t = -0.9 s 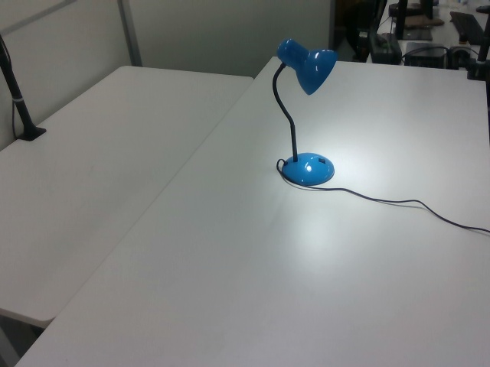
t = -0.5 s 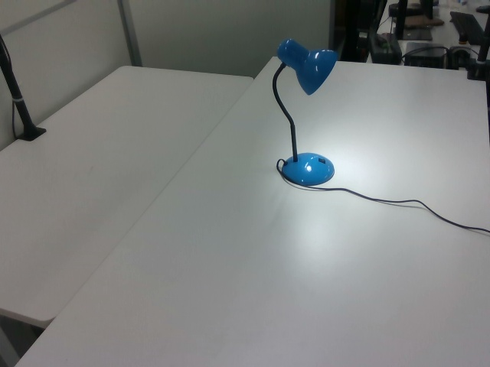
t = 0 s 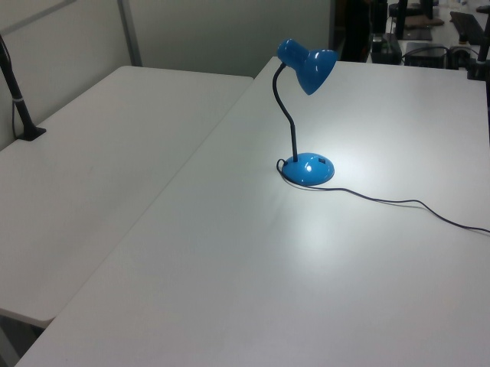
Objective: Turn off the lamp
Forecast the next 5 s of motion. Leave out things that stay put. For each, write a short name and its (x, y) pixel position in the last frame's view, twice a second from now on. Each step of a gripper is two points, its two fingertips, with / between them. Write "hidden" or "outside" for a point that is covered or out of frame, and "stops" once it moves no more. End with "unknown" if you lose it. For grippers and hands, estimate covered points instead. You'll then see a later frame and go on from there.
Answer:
gripper: (375, 41)/(376, 53) (394, 62)/(404, 75) (393, 98)/(394, 99) (371, 116)/(371, 116) (344, 134)/(344, 134) (330, 153)/(330, 153) (327, 162)/(327, 162) (332, 165)/(332, 165) (378, 126)/(379, 127) (391, 64)/(397, 73) (381, 50)/(376, 65)

